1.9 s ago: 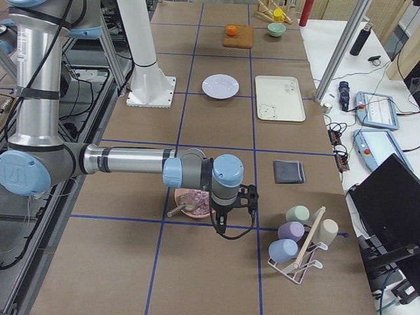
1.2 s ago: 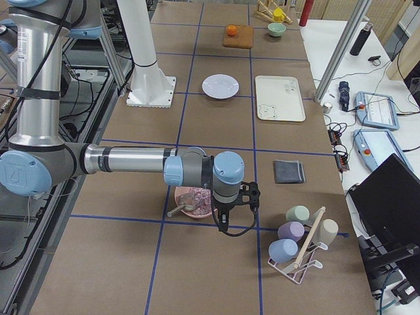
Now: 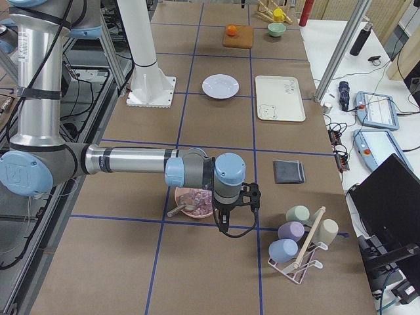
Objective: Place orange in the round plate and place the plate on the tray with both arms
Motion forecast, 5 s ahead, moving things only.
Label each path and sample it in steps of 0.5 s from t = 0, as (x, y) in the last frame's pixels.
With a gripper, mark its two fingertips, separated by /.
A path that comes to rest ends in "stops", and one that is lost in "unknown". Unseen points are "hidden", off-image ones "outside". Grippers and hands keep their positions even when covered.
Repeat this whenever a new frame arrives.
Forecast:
orange: (232, 30) (232, 30) (232, 30) (232, 30) (232, 30) (232, 30) (232, 40) (232, 54) (229, 67) (224, 81) (221, 86)
robot's left gripper: (242, 5)/(242, 10) (240, 20)/(240, 25) (236, 27)/(236, 32) (234, 28)/(233, 33) (231, 30)/(231, 36) (231, 32)/(230, 36) (238, 33)/(238, 37) (235, 52)/(238, 57) (223, 78)/(227, 84) (222, 86)/(225, 92) (221, 84)/(224, 91)
robot's right gripper: (223, 203)/(223, 226) (223, 199)/(223, 223) (223, 199)/(223, 223) (224, 199)/(223, 223) (223, 200)/(223, 223) (223, 200)/(223, 224) (224, 197)/(223, 221) (224, 195)/(224, 218) (223, 194)/(224, 217) (225, 191)/(225, 214) (228, 187)/(229, 211)

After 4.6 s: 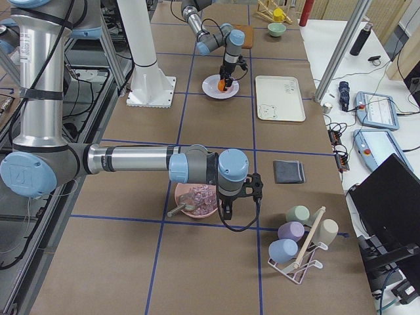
robot's left gripper: (221, 86)/(225, 93) (220, 81)/(224, 89) (230, 69)/(235, 76) (255, 37)/(257, 44) (262, 19)/(264, 25) stops
robot's right gripper: (225, 190)/(226, 214) (232, 182)/(232, 205) (247, 139)/(247, 158) (247, 112)/(245, 129) (240, 92)/(236, 108) (226, 85)/(222, 99) (222, 86)/(218, 101) (223, 87)/(219, 101) (224, 86)/(220, 100) stops

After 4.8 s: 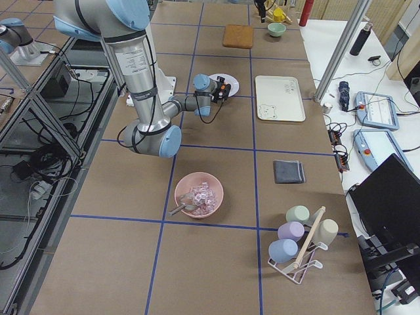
orange: (221, 87) (223, 81) (235, 76) (249, 72) (262, 79) (275, 86) (285, 92) stops
white round plate: (220, 86) (222, 81) (233, 76) (245, 72) (257, 80) (270, 87) (279, 93) stops
robot's left gripper: (260, 18)/(262, 24) (260, 17)/(262, 24) (260, 17)/(262, 24) (259, 17)/(262, 24) (259, 18)/(262, 24) (259, 18)/(262, 25) (259, 18)/(262, 25) (259, 18)/(261, 25) (256, 17)/(259, 24) (252, 15)/(254, 22) (249, 9)/(250, 16)
robot's right gripper: (224, 85)/(220, 99) (225, 85)/(222, 93) (228, 82)/(228, 83) (246, 78)/(246, 79) (270, 85)/(270, 85) (278, 93)/(277, 94) (277, 97)/(275, 102) (273, 96)/(268, 110) (273, 115)/(266, 132) (252, 164)/(250, 183) (239, 186)/(241, 206)

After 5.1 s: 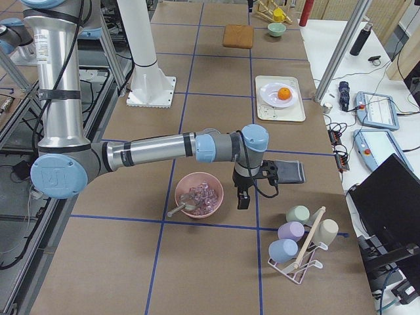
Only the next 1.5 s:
robot's left gripper: (248, 7)/(249, 14) outside/(240, 3) outside outside
robot's right gripper: (237, 187)/(240, 208) (234, 193)/(236, 215) (234, 199)/(234, 221) (234, 198)/(234, 221)

